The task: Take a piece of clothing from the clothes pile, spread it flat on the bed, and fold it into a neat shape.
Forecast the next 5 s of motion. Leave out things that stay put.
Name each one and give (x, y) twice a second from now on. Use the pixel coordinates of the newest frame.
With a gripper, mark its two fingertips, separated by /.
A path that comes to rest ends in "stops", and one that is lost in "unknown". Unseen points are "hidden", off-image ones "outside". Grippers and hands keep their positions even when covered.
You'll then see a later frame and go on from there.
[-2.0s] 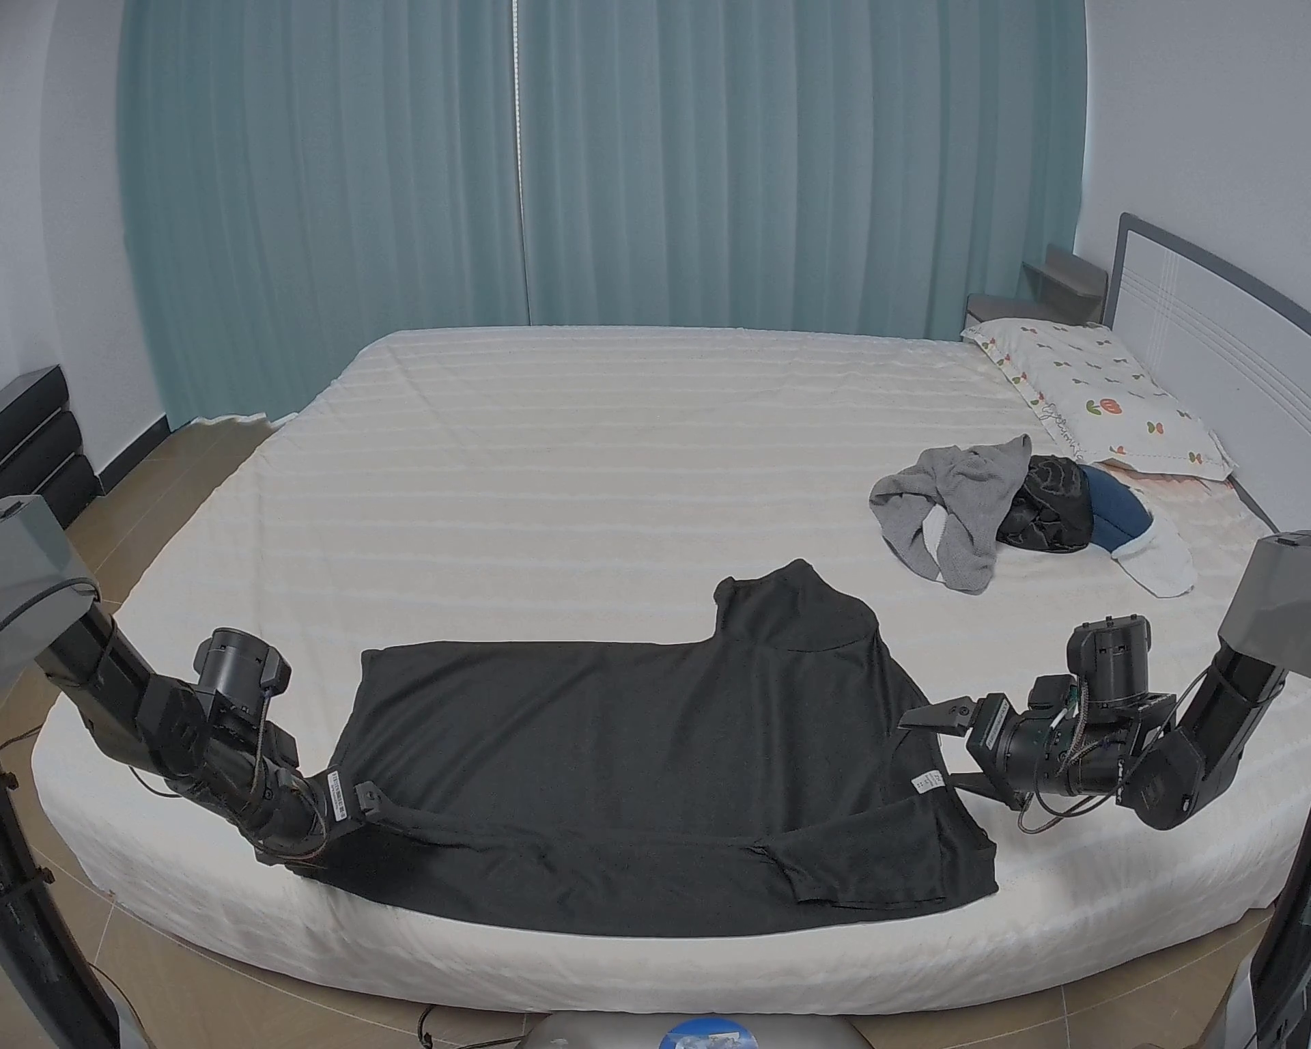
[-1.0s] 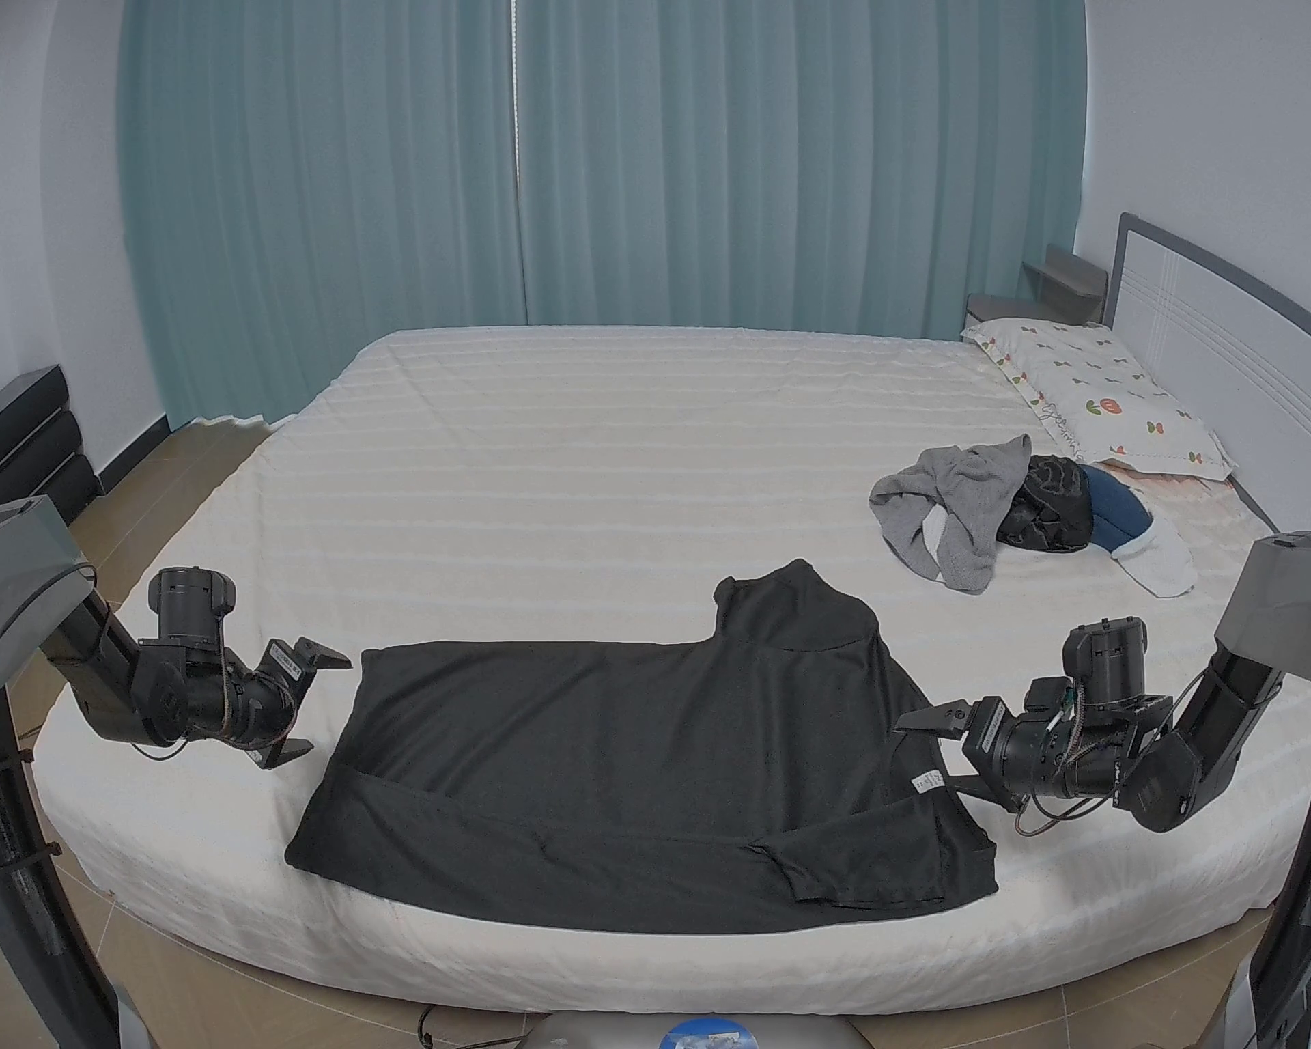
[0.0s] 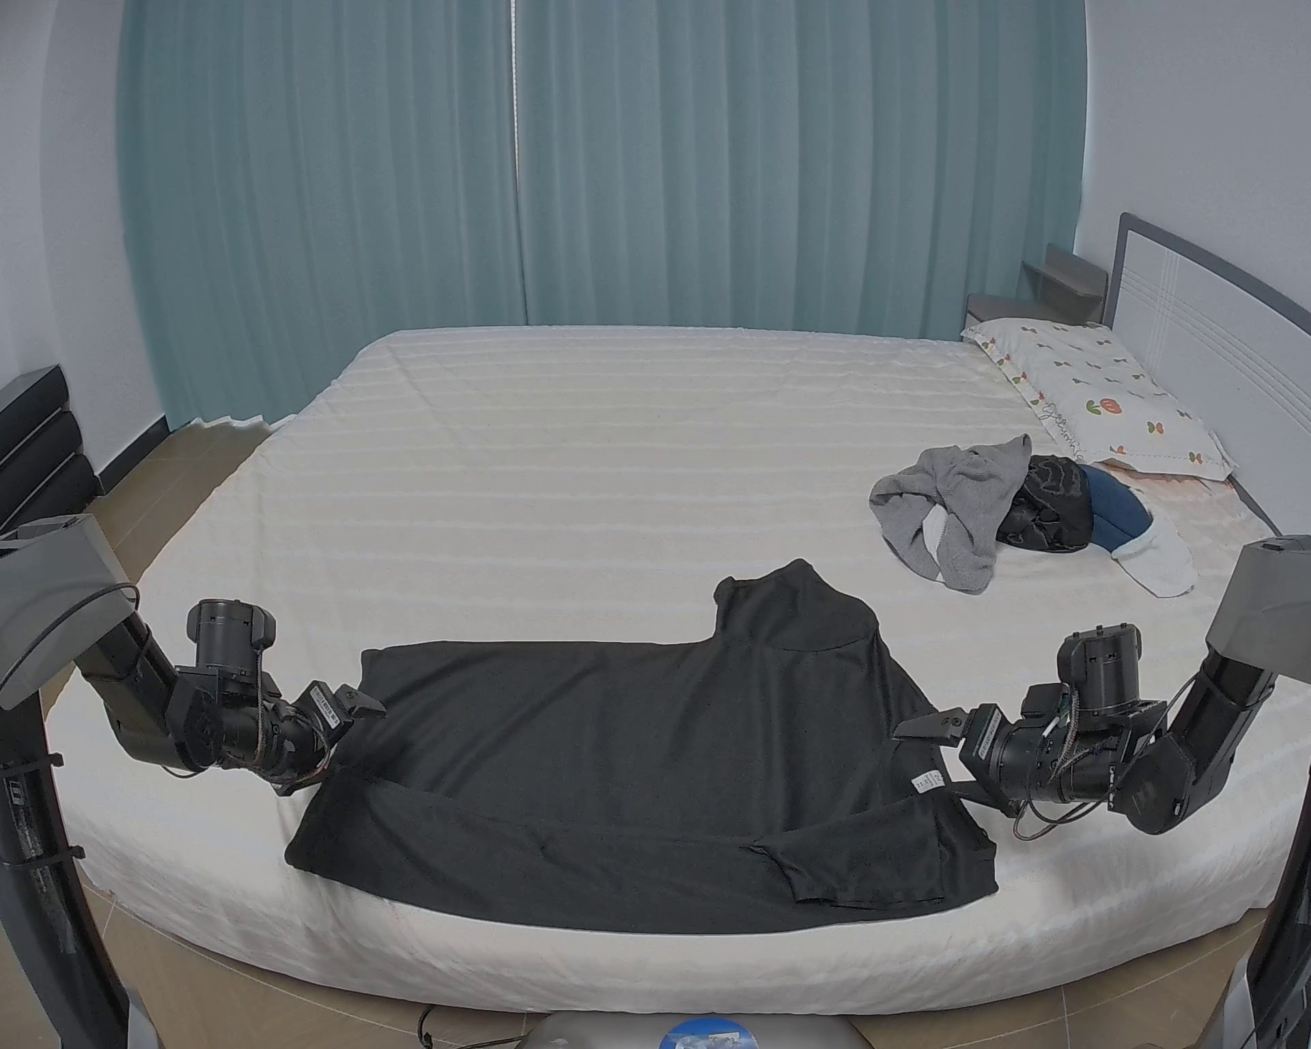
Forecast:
robot's left gripper: (327, 773)/(381, 714) (326, 770)/(370, 726) (333, 758)/(336, 755) (315, 761)/(367, 716) (344, 780)/(404, 738) (350, 780)/(354, 777) (335, 769)/(339, 767) (335, 768)/(339, 765) (334, 768)/(339, 765) (326, 780)/(330, 777) (307, 809)/(312, 806)
robot's right gripper: (901, 723)/(950, 777) (903, 724)/(952, 775) (914, 721)/(963, 772) (915, 723)/(964, 773) (914, 726)/(963, 777) (915, 726)/(964, 776) (896, 727)/(950, 764) (881, 760)/(937, 786) (915, 793)/(919, 794) (946, 774)/(950, 775) (980, 788)/(983, 789)

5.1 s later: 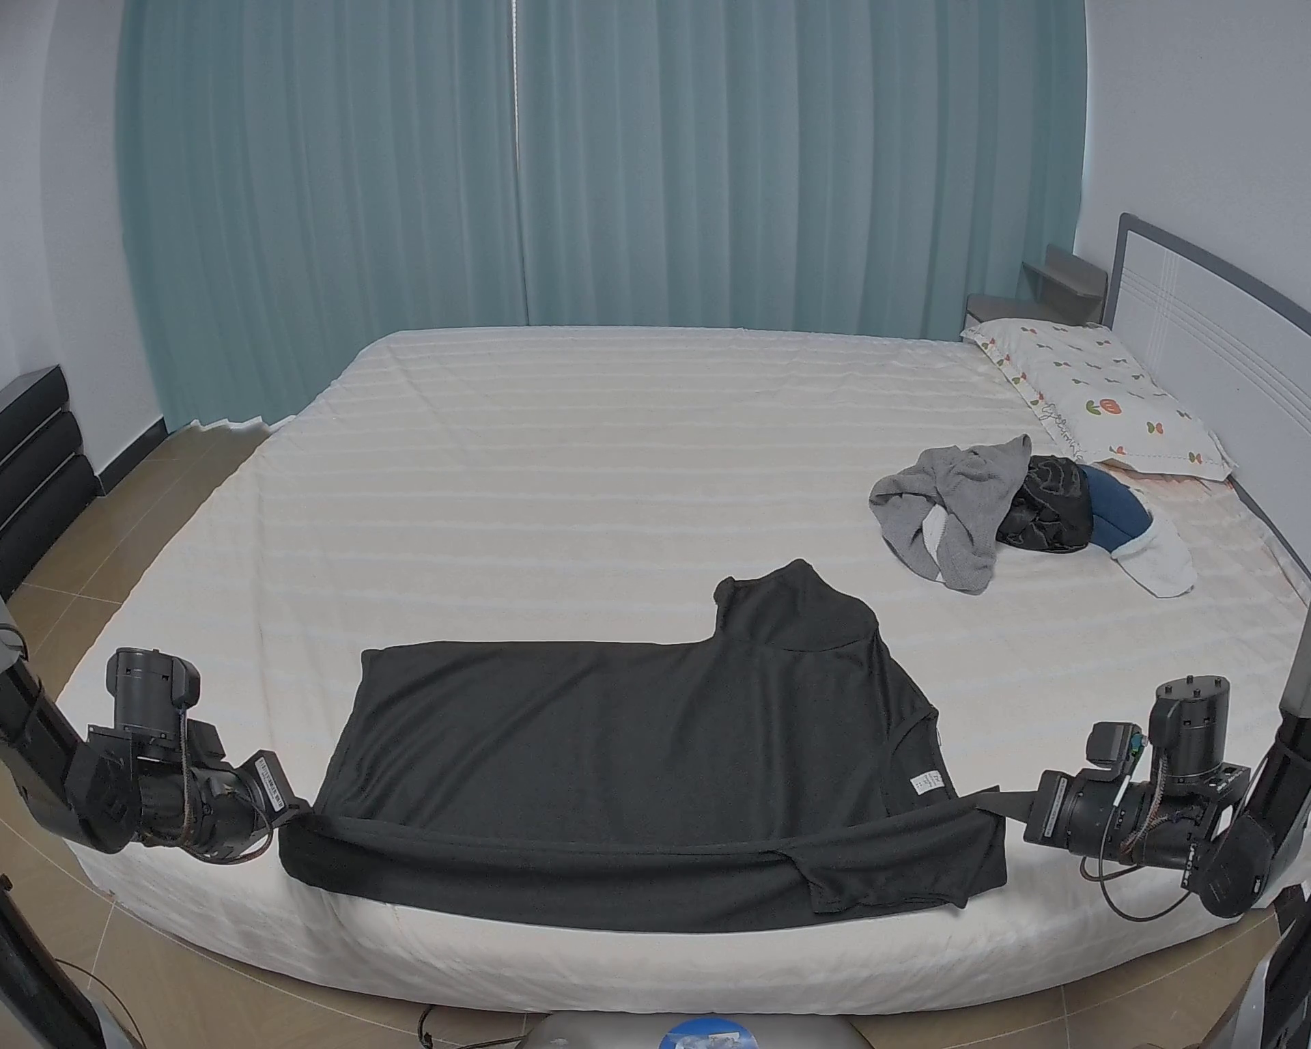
black t-shirt: (658, 772) (658, 775) (660, 777) (659, 778) (658, 774) (658, 772) (658, 772) (660, 772) (673, 773) (686, 776) (686, 776)
robot's left gripper: (302, 816)/(307, 813) (285, 851)/(289, 849) (283, 880)/(287, 878) (289, 856)/(293, 854) (311, 817)/(315, 814) (329, 808)/(333, 805) (299, 829)/(361, 775) (277, 819)/(328, 752) (285, 819)/(336, 753) (323, 802)/(380, 742) (347, 804)/(413, 758)
robot's right gripper: (987, 790)/(990, 791) (1006, 803)/(1009, 804) (1009, 836)/(1012, 836) (1001, 812)/(1005, 812) (953, 758)/(956, 759) (926, 756)/(930, 757) (897, 738)/(957, 767) (905, 723)/(953, 775) (908, 730)/(954, 784) stops

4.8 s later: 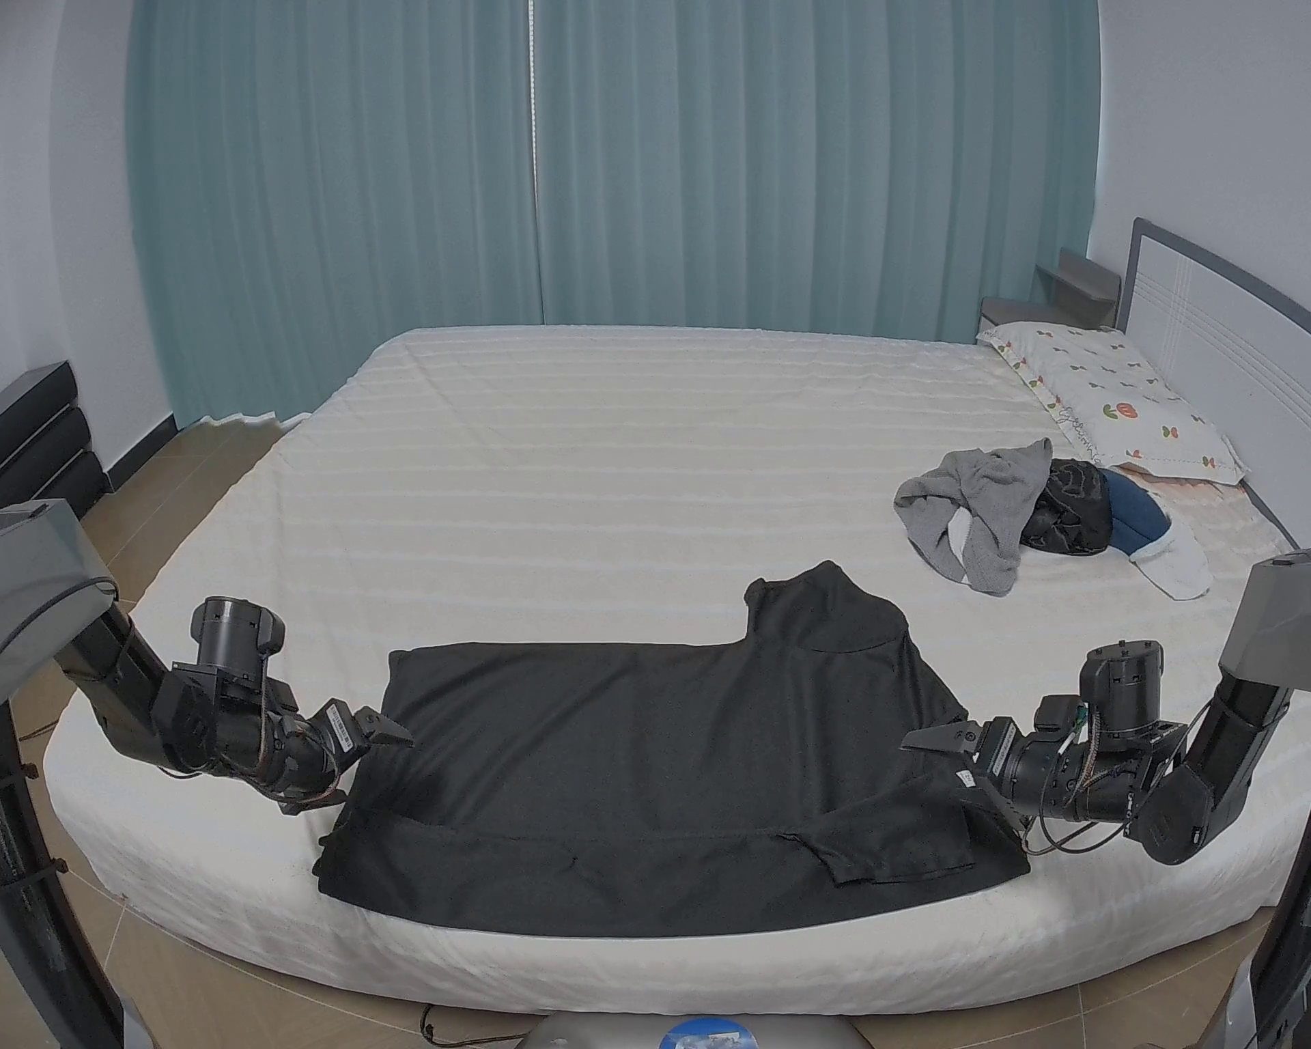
robot's left gripper: (345, 796)/(408, 744) (366, 806)/(401, 783) (362, 794)/(365, 791) (360, 789)/(364, 786) (362, 793)/(365, 790) (365, 796)/(369, 793) (366, 789)/(370, 786) (345, 766)/(348, 763) (356, 773)/(359, 769) (340, 804)/(400, 748) (338, 797)/(392, 734)
robot's right gripper: (909, 732)/(954, 784) (909, 735)/(955, 786) (911, 728)/(958, 774) (903, 738)/(957, 767) (910, 743)/(964, 770) (949, 766)/(952, 768) (962, 757)/(965, 758) (973, 747)/(975, 748) (969, 748)/(972, 750) (945, 749)/(976, 765) (942, 723)/(987, 761)

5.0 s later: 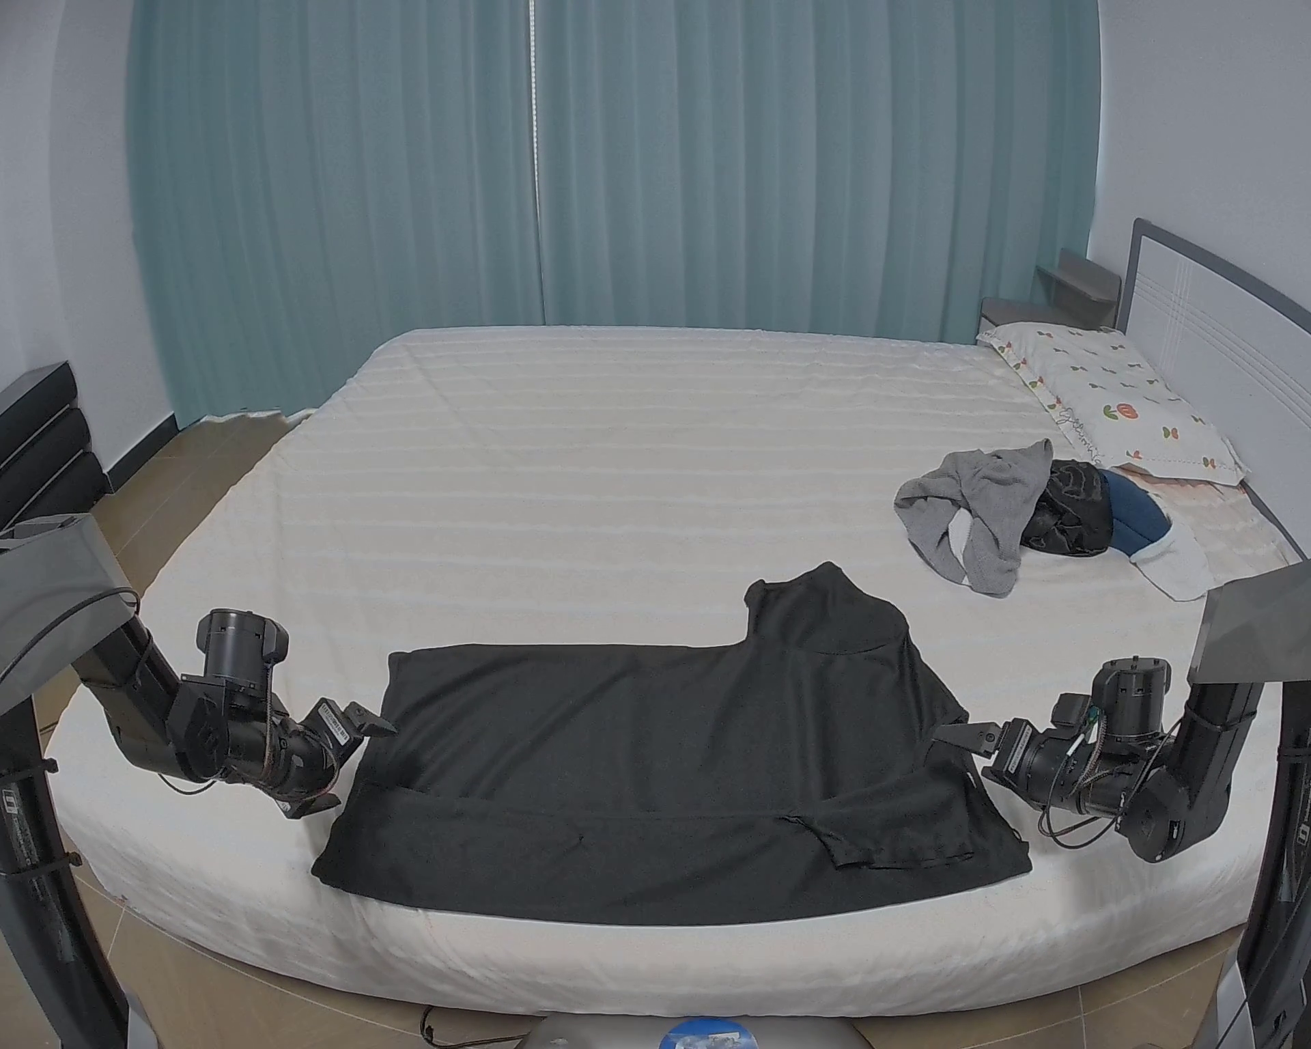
black t-shirt: (684, 770) (686, 801) (686, 801) (686, 801) (686, 801) (686, 800) (682, 798) (680, 797) (680, 797) (674, 785) (671, 785)
robot's left gripper: (338, 797)/(392, 734) (337, 790)/(391, 725) (342, 720)/(393, 654) (369, 675)/(421, 621) (382, 685)/(425, 646) (385, 662)/(388, 659) (375, 643)/(378, 639) (373, 642)/(376, 639) (372, 642)/(375, 639) (363, 626)/(366, 623) (351, 624)/(354, 621)
robot's right gripper: (942, 723)/(987, 761) (943, 718)/(988, 757) (943, 711)/(980, 760) (947, 709)/(975, 765) (946, 713)/(974, 768) (938, 673)/(974, 727) (902, 609)/(953, 651) (870, 597)/(925, 632) (892, 623)/(899, 627) (912, 576)/(915, 578) (923, 571)/(925, 573)

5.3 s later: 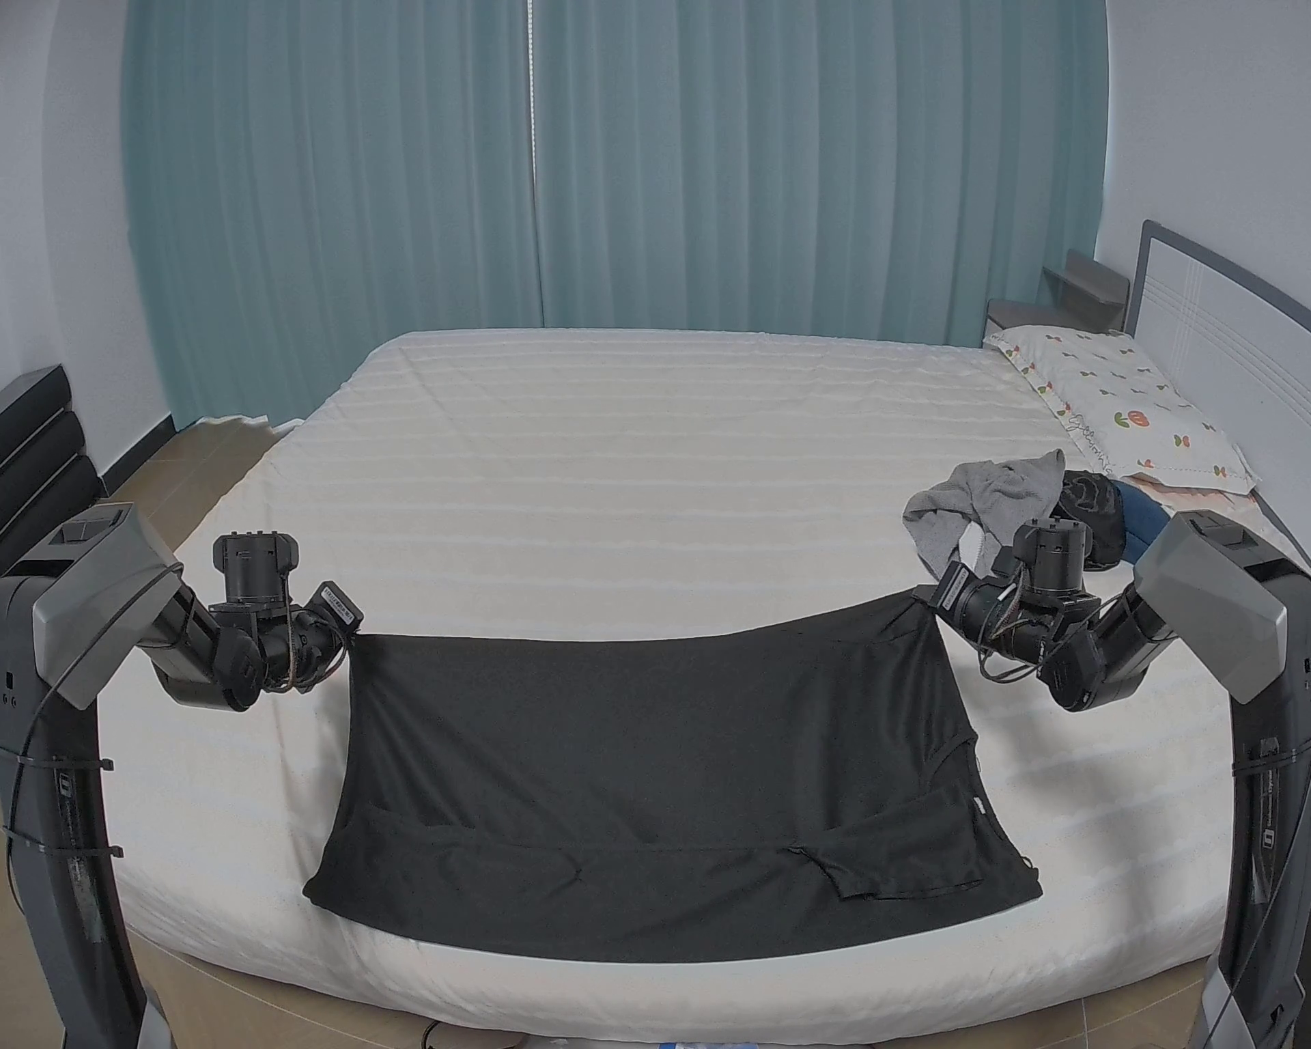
black t-shirt: (670, 785) (672, 797) (674, 817) (676, 832) stops
robot's left gripper: (351, 631)/(354, 628) (351, 648)/(354, 645) (341, 695)/(345, 692) (339, 759)/(343, 757) (329, 806)/(368, 789) (319, 790)/(379, 746) (331, 747)/(385, 693) (334, 757)/(386, 702) stops
robot's right gripper: (924, 584)/(927, 587) (941, 610)/(943, 613) (951, 663)/(953, 665) (966, 724)/(968, 725) (949, 766)/(977, 775) (939, 706)/(984, 734) (905, 726)/(947, 756) (930, 762)/(932, 763) (951, 771)/(954, 773) (912, 733)/(957, 759) (929, 759)/(936, 763)

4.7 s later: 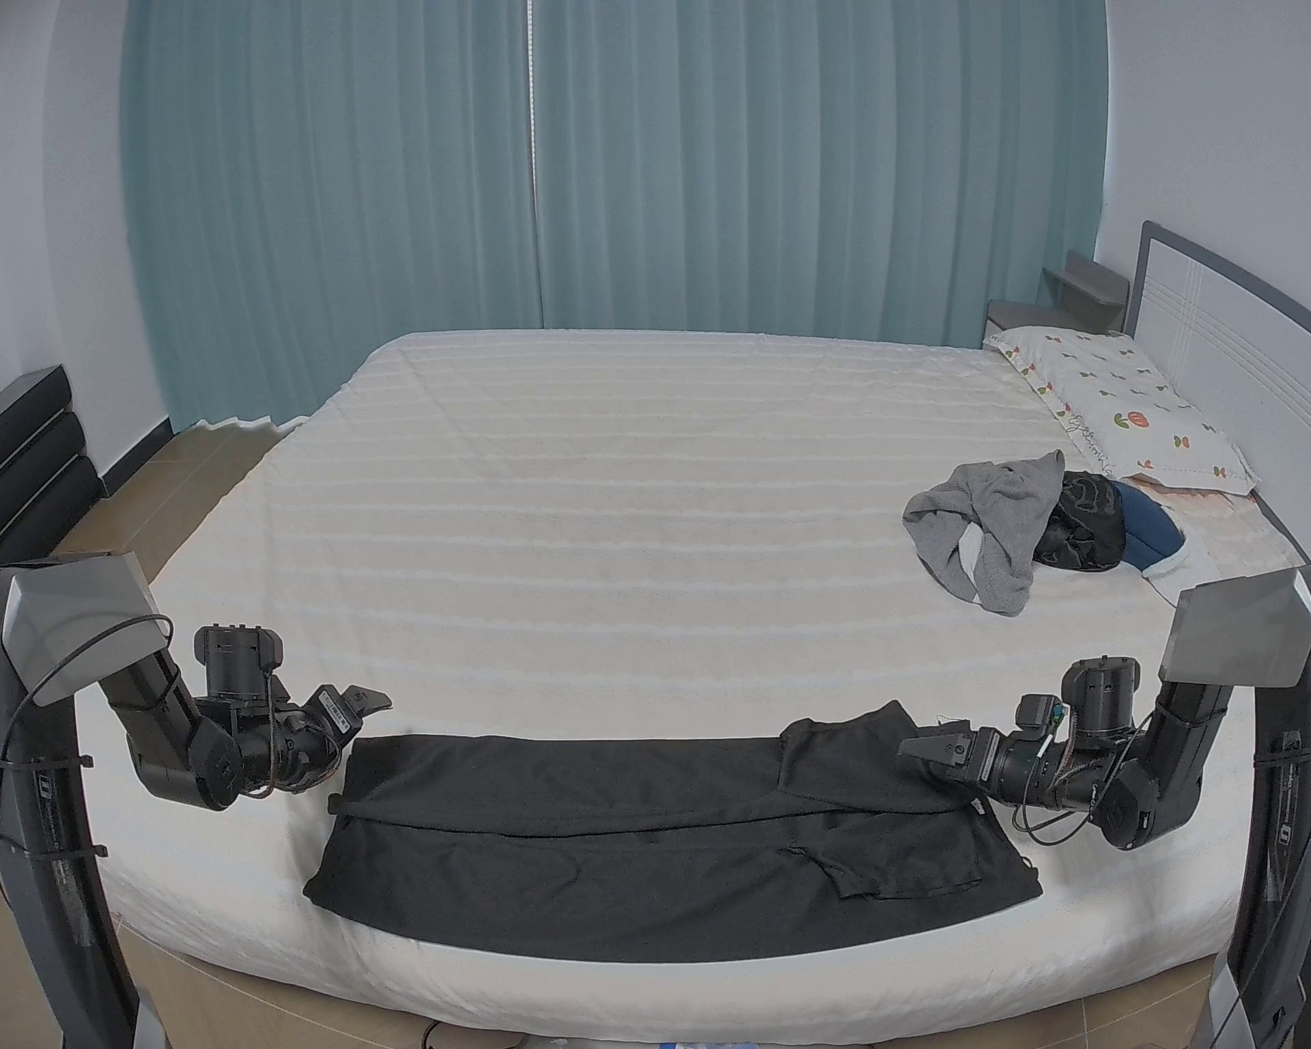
robot's left gripper: (335, 758)/(386, 704) (333, 760)/(384, 705) (333, 762)/(384, 707) (357, 737)/(364, 730) (345, 715)/(348, 712) (341, 705)/(344, 701) (343, 708)/(345, 704) (344, 715)/(346, 711) (347, 721)/(350, 717) (340, 738)/(389, 681) (348, 748)/(403, 700)
robot's right gripper: (905, 739)/(951, 764) (937, 772)/(939, 773) (950, 785)/(952, 786) (947, 740)/(989, 767) (975, 683)/(1009, 726) (957, 685)/(993, 728) (941, 697)/(974, 732) (971, 711)/(974, 713) stops

